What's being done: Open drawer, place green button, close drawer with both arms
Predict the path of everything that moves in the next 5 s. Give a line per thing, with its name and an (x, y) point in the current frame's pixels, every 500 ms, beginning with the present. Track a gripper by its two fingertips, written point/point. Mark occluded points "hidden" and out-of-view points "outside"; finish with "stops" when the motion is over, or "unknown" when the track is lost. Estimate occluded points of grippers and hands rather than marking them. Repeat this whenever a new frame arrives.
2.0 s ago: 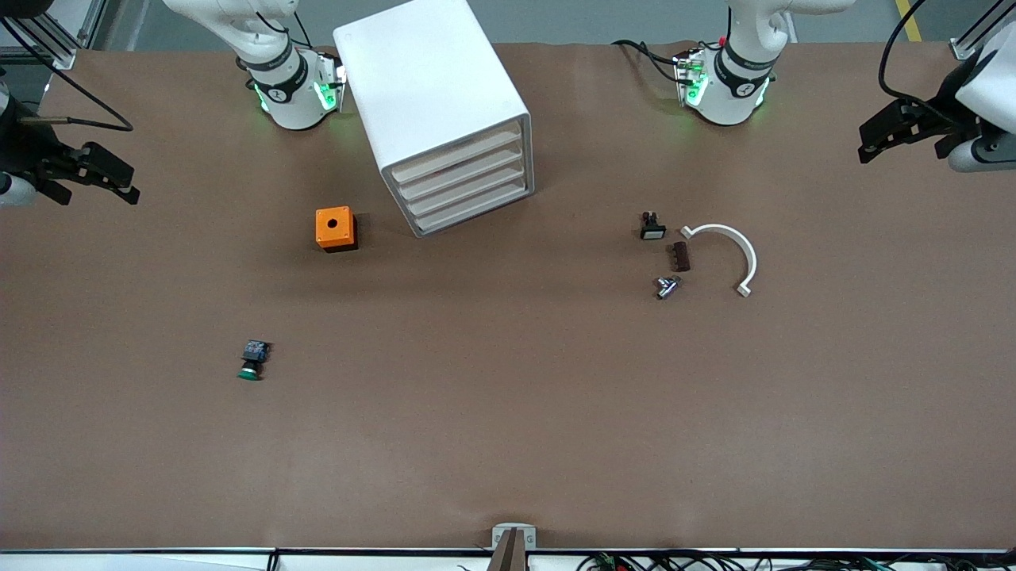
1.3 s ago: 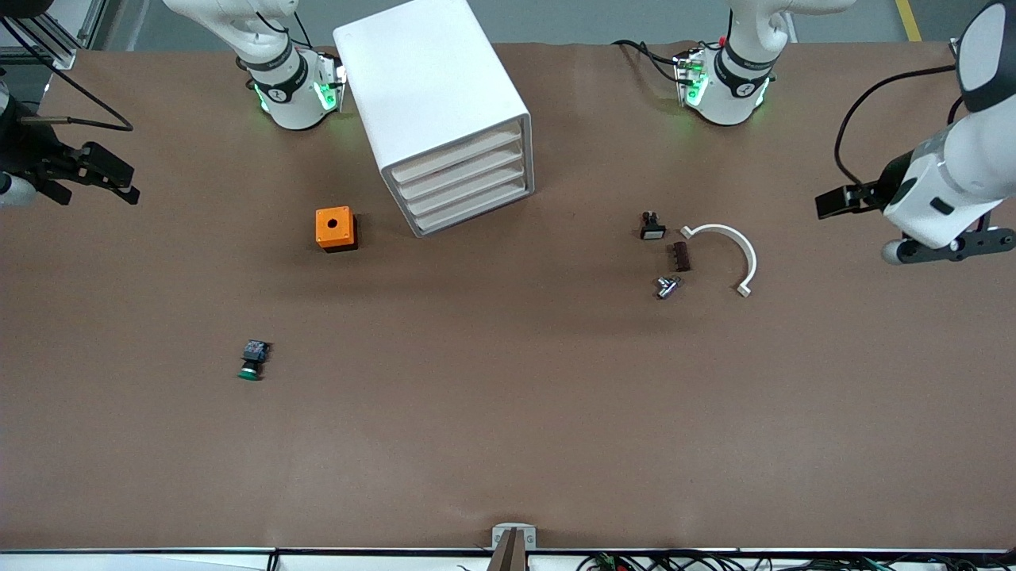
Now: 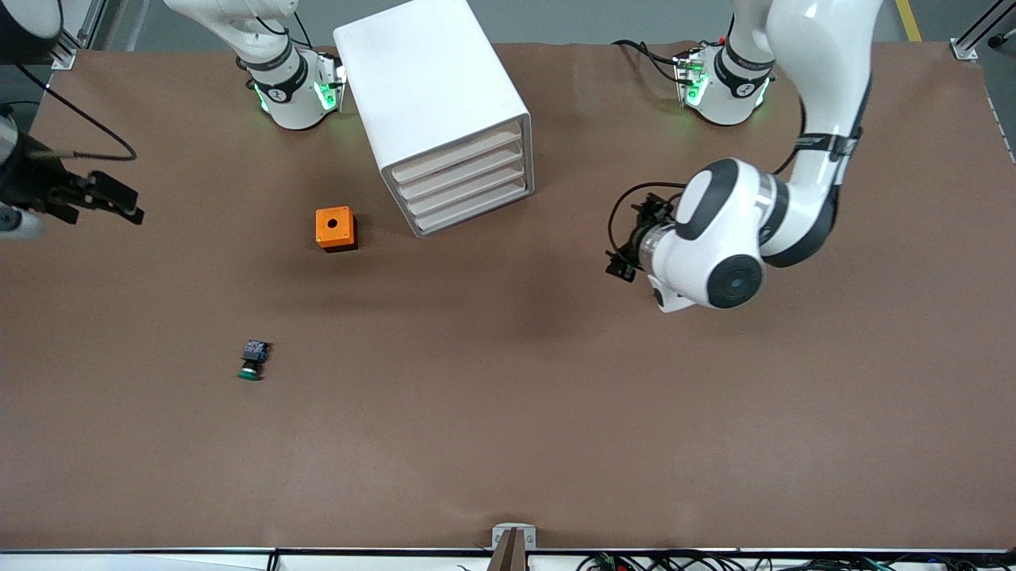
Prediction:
green push button: (254, 360) (254, 360) (254, 360) (254, 360) (254, 360) (254, 360) (251, 360) (287, 339) (327, 315) (417, 274) (462, 252)
white drawer: (446, 155) (446, 155) (446, 155) (447, 157) (449, 163) (452, 169) (468, 198) (476, 213) (482, 225) stops
robot's left gripper: (611, 252)/(635, 210) (557, 232)/(559, 191) (524, 211)/(521, 186) (505, 198)/(499, 177) (489, 187)/(486, 178) (495, 204)/(494, 199) (515, 241)/(514, 237) (533, 266)/(532, 261) (560, 302)/(557, 282) (653, 341)/(647, 302) (719, 347)/(723, 296)
robot's right gripper: (78, 217)/(139, 218) (92, 273)/(148, 275) (165, 314)/(212, 321) (204, 337)/(246, 343) (225, 351)/(264, 358) (239, 351)/(263, 355) (244, 350)/(261, 353) (242, 343)/(260, 349) (321, 302)/(337, 313) (420, 258)/(434, 271) (469, 239)/(480, 253)

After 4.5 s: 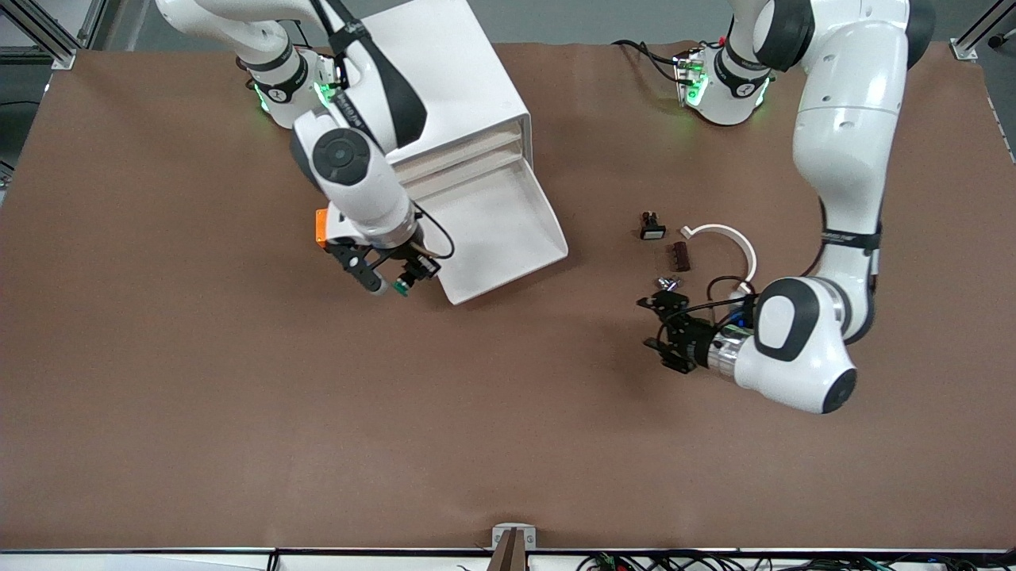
green push button: (413, 276) (458, 254) (490, 260) (498, 263) (498, 263) (498, 263) (486, 240) (466, 200) (460, 187) stops
white drawer: (483, 227) (483, 227) (483, 227) (483, 227) (483, 227) (483, 227) (470, 203) (451, 166) (446, 155) stops
robot's left gripper: (642, 337)/(636, 302) (716, 348)/(718, 297) (726, 339)/(754, 296) (692, 320)/(734, 294) (590, 314)/(632, 299) (529, 298)/(568, 284) (505, 262)/(541, 246) (474, 220)/(510, 204) (461, 206)/(496, 191) (480, 241)/(518, 226) (555, 288)/(601, 274)
robot's right gripper: (413, 261)/(427, 274) (466, 239)/(478, 253) (494, 248)/(504, 262) (502, 243)/(514, 263) (473, 238)/(505, 268) (340, 266)/(392, 279) (172, 290)/(232, 287) (73, 281)/(136, 275) (65, 277)/(128, 273) (48, 272)/(113, 269) (30, 246)/(98, 244)

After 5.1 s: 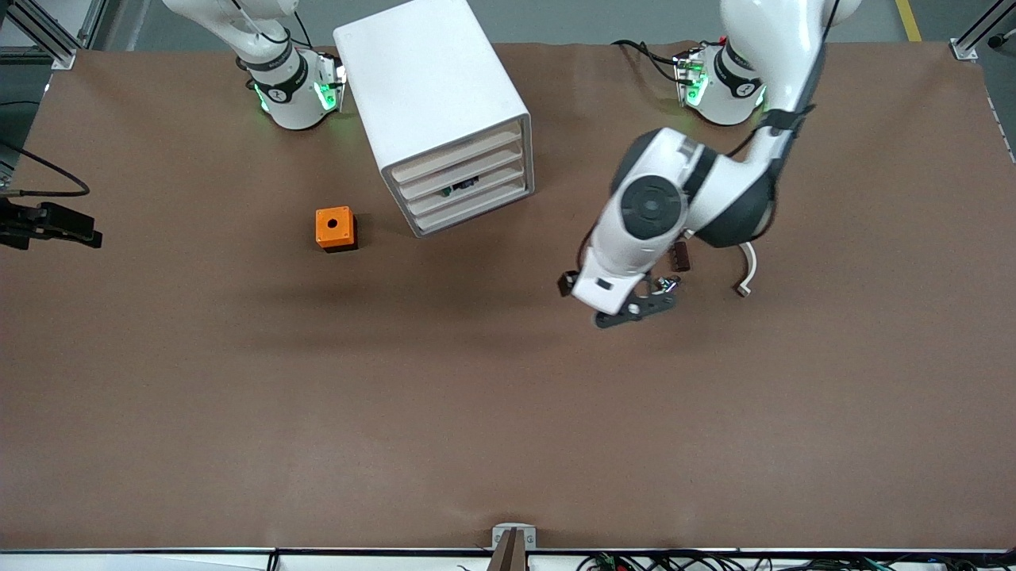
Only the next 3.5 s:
robot's left gripper: (572, 291)/(618, 277) (700, 286)/(751, 267) (816, 240)/(876, 223) (869, 207)/(935, 195) (896, 183)/(967, 178) (878, 169)/(948, 167) (868, 168)/(938, 166) (869, 167)/(939, 166)
robot's right gripper: (30, 242)/(97, 241) (14, 209)/(78, 209) (39, 207)/(104, 204) (31, 203)/(97, 201) (26, 201)/(92, 200) (33, 199)/(97, 198) stops

